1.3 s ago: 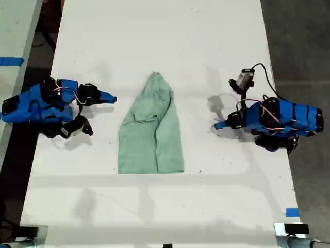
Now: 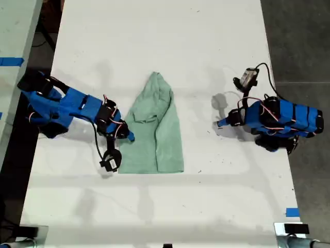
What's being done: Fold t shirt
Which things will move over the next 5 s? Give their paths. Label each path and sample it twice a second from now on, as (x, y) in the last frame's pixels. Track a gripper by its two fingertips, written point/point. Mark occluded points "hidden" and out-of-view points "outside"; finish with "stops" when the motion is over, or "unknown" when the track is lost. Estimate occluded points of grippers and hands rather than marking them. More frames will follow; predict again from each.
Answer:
robot's left gripper: (121, 141)/(132, 142) (125, 147)/(128, 146) (124, 145)/(125, 145) (138, 137)/(139, 137) (156, 139)/(161, 140) (155, 147)/(164, 149) (159, 144)/(168, 146) (152, 139)/(162, 141) (154, 139)/(164, 141) (141, 137)/(151, 139) (105, 128)/(109, 126)

